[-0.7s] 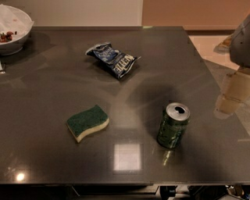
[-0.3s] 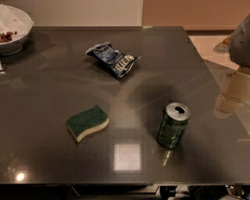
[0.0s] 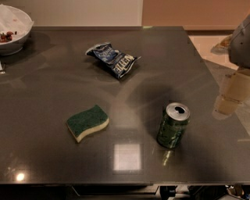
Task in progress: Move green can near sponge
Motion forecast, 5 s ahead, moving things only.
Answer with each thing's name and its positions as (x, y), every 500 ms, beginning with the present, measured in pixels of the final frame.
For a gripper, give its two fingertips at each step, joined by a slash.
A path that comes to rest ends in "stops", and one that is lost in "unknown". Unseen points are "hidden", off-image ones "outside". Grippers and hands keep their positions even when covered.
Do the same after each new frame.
green soda can: (173, 125) (173, 125) (173, 125) (173, 125) (173, 125) (172, 126) (165, 118) (153, 108) (140, 106) (130, 108) (125, 111)
robot gripper: (212, 51)/(218, 117) (200, 63)/(209, 130) (185, 74)/(199, 142) (171, 85)/(189, 150) (163, 95)/(180, 151) (162, 107)/(170, 137) (155, 100)/(162, 127) (144, 90)/(149, 117) (130, 88)/(135, 114) (120, 90)/(125, 116) (115, 93)/(120, 119)

